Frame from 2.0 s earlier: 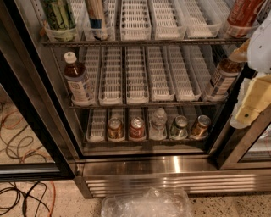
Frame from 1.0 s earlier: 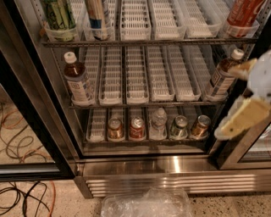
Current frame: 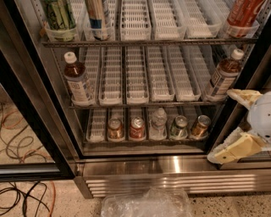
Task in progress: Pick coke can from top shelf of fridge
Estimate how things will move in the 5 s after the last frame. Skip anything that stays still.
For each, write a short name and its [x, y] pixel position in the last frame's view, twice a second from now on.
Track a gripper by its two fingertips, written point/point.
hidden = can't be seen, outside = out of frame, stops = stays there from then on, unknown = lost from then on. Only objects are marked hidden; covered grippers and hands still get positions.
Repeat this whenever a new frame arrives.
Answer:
robot gripper: [209, 159]/[228, 92] [184, 142]/[211, 87] [154, 115]/[189, 73] [129, 108]/[171, 71] [117, 102]/[163, 66] [124, 119]/[169, 92] [131, 136]/[176, 117] [133, 137]/[178, 118] [135, 137]/[181, 119] [135, 149]/[184, 122] [123, 157]/[177, 122]

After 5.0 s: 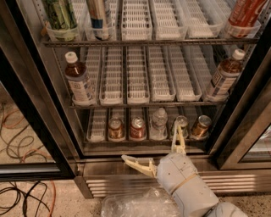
robot gripper: [123, 157]/[177, 122] [122, 151]/[180, 115] [120, 144]/[183, 108] [119, 139]/[185, 103] [119, 137]/[187, 103] [135, 117]/[212, 98] [151, 97]/[238, 92] [153, 95]/[243, 93] [159, 85]/[251, 86] [168, 72]/[260, 79] [174, 65]/[265, 79]

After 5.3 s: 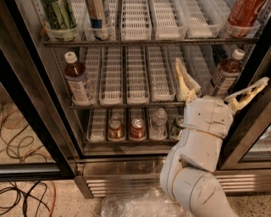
robot gripper: [178, 59]/[267, 79] [180, 59]/[269, 77] [184, 50]/[269, 71] [188, 42]/[269, 66] [196, 40]/[262, 59] [203, 39]/[256, 54] [205, 34]/[256, 48] [204, 27]/[258, 41] [210, 18]/[263, 35] [219, 11]/[268, 32] [228, 7]/[269, 34]

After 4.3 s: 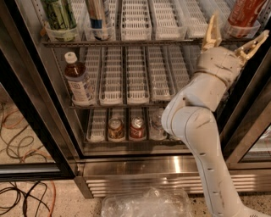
red coke can: [246, 11] [246, 11] [246, 11] [246, 11] [246, 11] [246, 11] [247, 10] [248, 9] [249, 8] stops
robot gripper: [216, 12]/[268, 32] [225, 8]/[269, 33] [225, 6]/[269, 30] [219, 3]/[268, 21] [221, 1]/[265, 16] [227, 0]/[264, 13] [234, 0]/[269, 14] [231, 0]/[269, 9] [232, 0]/[269, 8] [234, 0]/[269, 7] [236, 0]/[269, 6]

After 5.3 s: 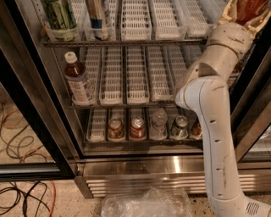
red coke can: [250, 7] [250, 7] [250, 7] [251, 5] hidden hidden [260, 0] [261, 0] [256, 1] [253, 1] [252, 0]
robot gripper: [237, 0]/[269, 6] [237, 0]/[269, 6] [237, 0]/[269, 6] [238, 0]/[269, 4] [241, 0]/[269, 1] [244, 0]/[269, 0] [245, 0]/[269, 0] [244, 0]/[269, 0] [239, 0]/[269, 0] [235, 0]/[269, 0] [233, 0]/[269, 0]

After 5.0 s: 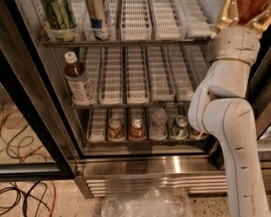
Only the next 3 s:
red coke can: [252, 0] [247, 1] [241, 5] [237, 28] [234, 58] [239, 82] [237, 98]
robot gripper: [233, 0]/[269, 0] [228, 0]/[269, 1] [221, 0]/[266, 6] [216, 19]/[260, 31] [210, 45]/[259, 58] [212, 71]/[265, 82] [209, 86]/[264, 95]

